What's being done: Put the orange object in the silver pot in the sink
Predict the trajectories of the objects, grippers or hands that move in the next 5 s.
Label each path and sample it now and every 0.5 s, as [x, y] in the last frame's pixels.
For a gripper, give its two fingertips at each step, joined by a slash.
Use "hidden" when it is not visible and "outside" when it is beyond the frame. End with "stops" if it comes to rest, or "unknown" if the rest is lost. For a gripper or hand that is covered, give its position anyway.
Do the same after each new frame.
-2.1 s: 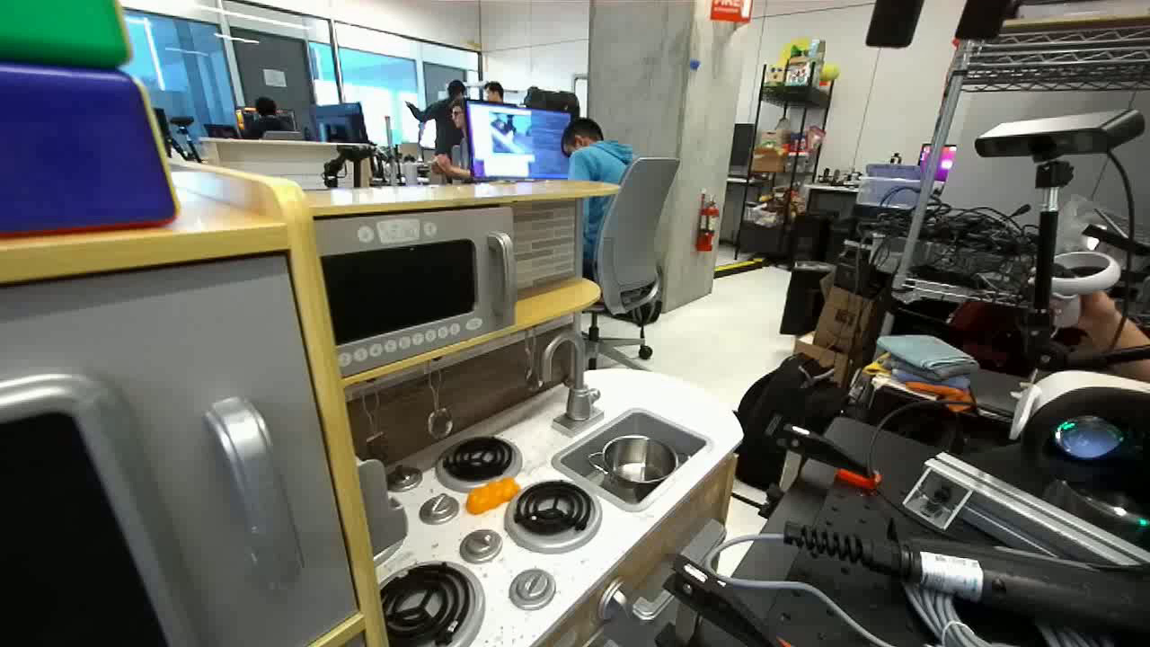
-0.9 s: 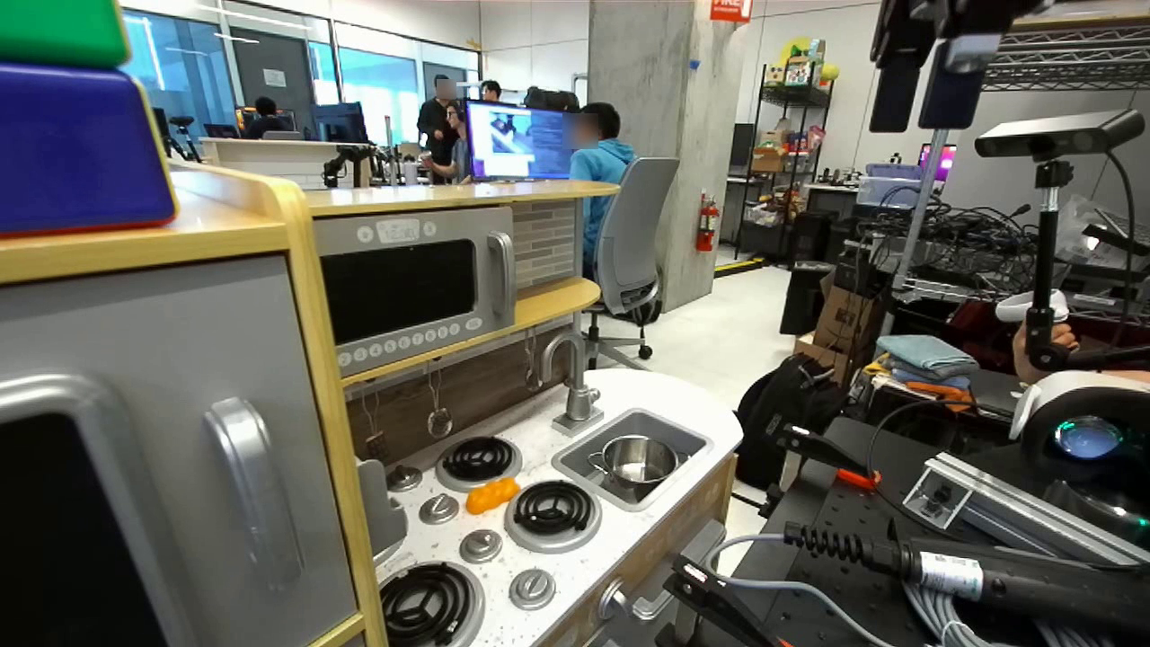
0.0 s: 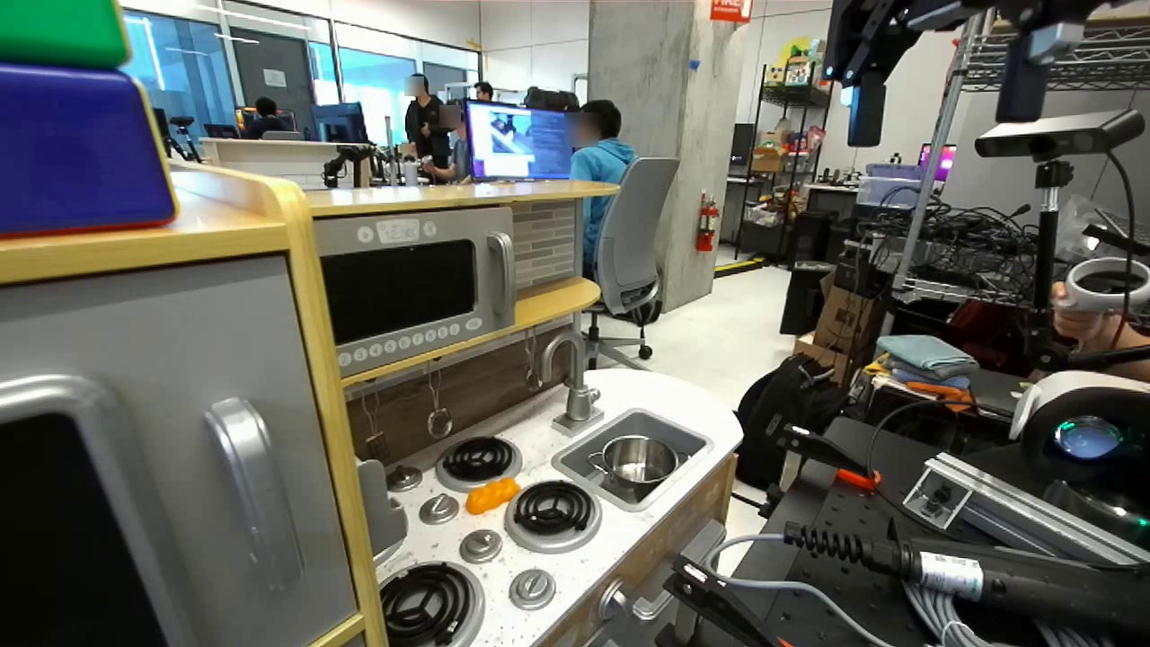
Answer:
gripper: [868, 144]/[1009, 123] [811, 183]/[923, 190] [705, 301]/[770, 338] [638, 319]/[669, 352] [628, 320]/[653, 354] [567, 378]/[577, 425] [531, 400]/[522, 445] [530, 395]/[523, 439] [525, 415]/[512, 462] [551, 429]/[534, 473] [529, 462]/[510, 506]

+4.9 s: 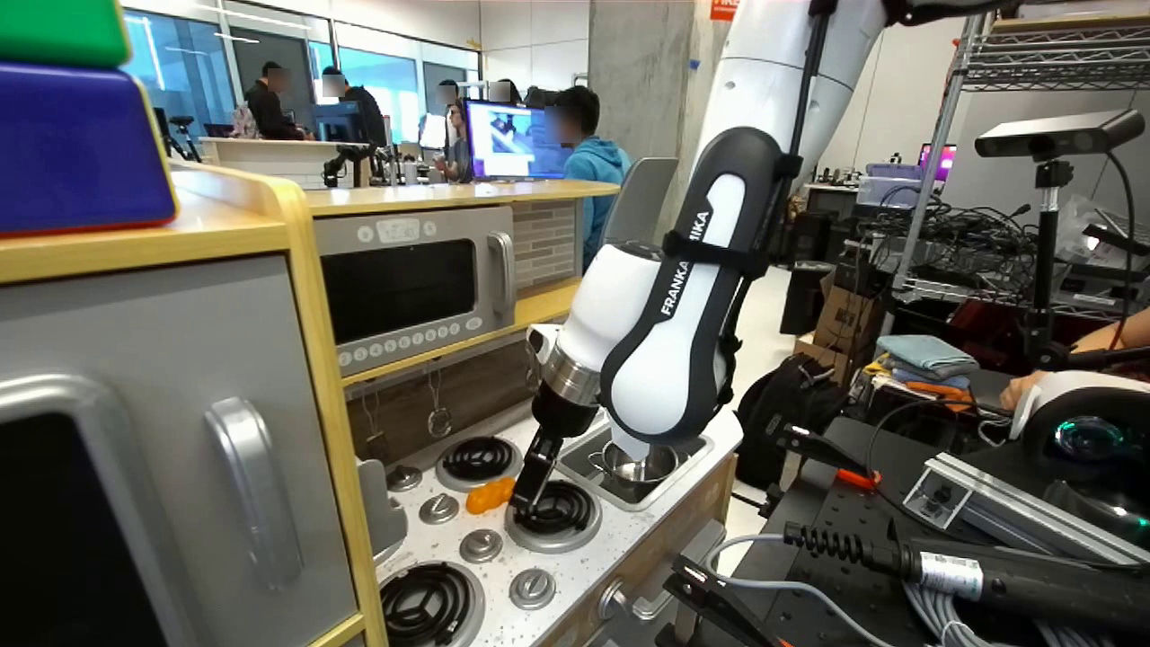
orange toy food: [492, 494] [492, 494] [492, 494] [492, 494] [491, 496] [483, 496] [478, 487] [504, 473] [578, 438] [629, 426] [657, 439]
gripper: [537, 459]/[519, 504] [503, 448]/[482, 492] [503, 448]/[481, 492] [518, 453]/[496, 494] [516, 467]/[494, 510] [500, 491]/[487, 519] [495, 496]/[489, 508] [522, 483]/[515, 494] [592, 446]/[583, 453] [634, 435]/[623, 440] [682, 458]/[669, 461]

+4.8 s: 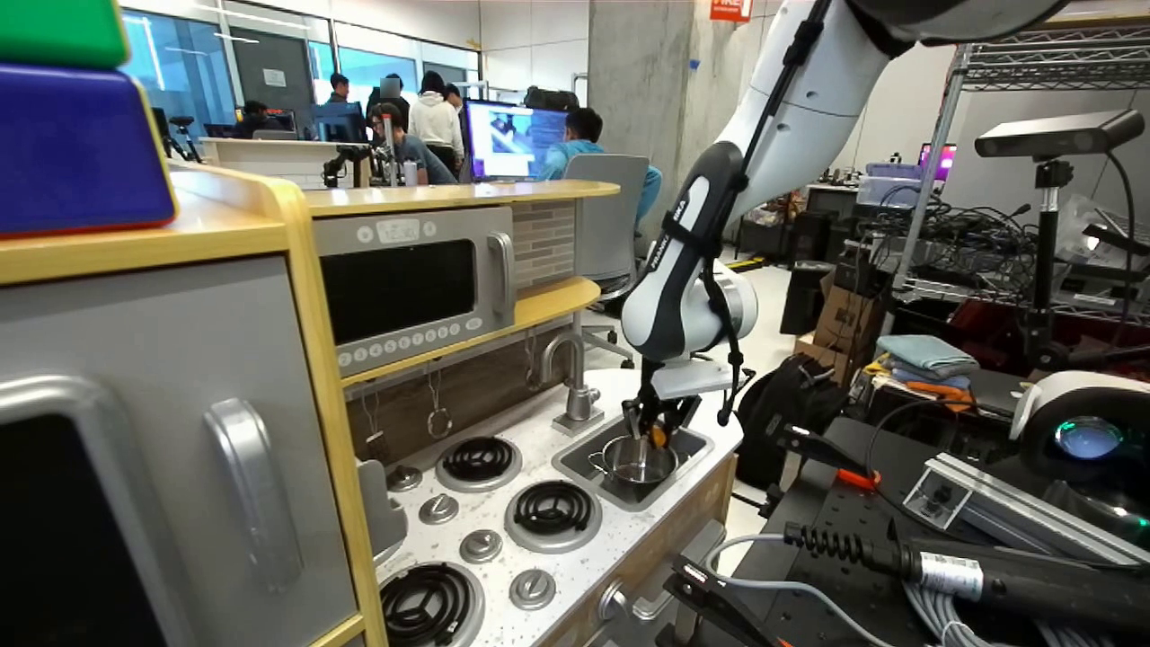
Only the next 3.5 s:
orange toy food: [656, 433] [659, 447] [647, 449] [633, 450] [625, 450] [636, 450] [652, 458] [651, 479]
gripper: [664, 446]/[651, 449] [676, 464]/[662, 466] [641, 468]/[627, 470] [639, 468]/[625, 470] [638, 468]/[625, 470] [643, 461]/[629, 462] [665, 474]/[648, 476] [661, 467]/[617, 472]

